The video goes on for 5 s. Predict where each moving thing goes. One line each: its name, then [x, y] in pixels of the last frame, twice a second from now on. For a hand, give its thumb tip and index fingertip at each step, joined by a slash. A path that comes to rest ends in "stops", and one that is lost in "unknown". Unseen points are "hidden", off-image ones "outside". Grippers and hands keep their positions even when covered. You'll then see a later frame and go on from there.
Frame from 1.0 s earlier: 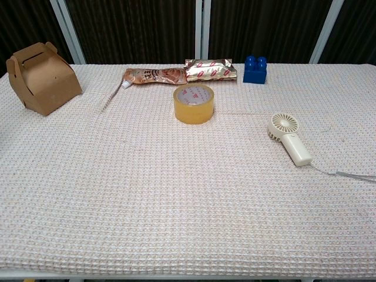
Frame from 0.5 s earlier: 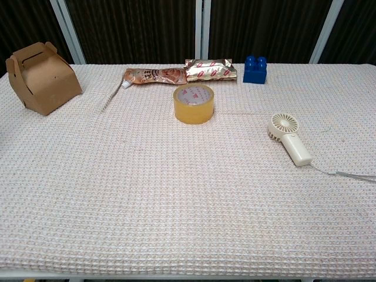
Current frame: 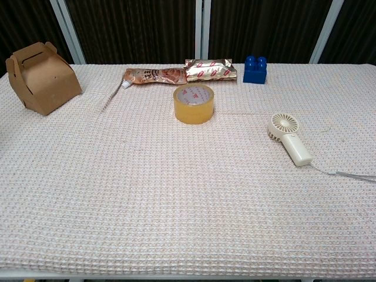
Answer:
five-fingered robot hand: outside outside [375, 136]/[348, 98] [363, 169]/[315, 124] [348, 172]/[301, 130] [341, 172]/[295, 131] [339, 173]/[293, 133] [341, 176]/[294, 134] [345, 169]/[299, 125] [352, 148]/[307, 103] outside

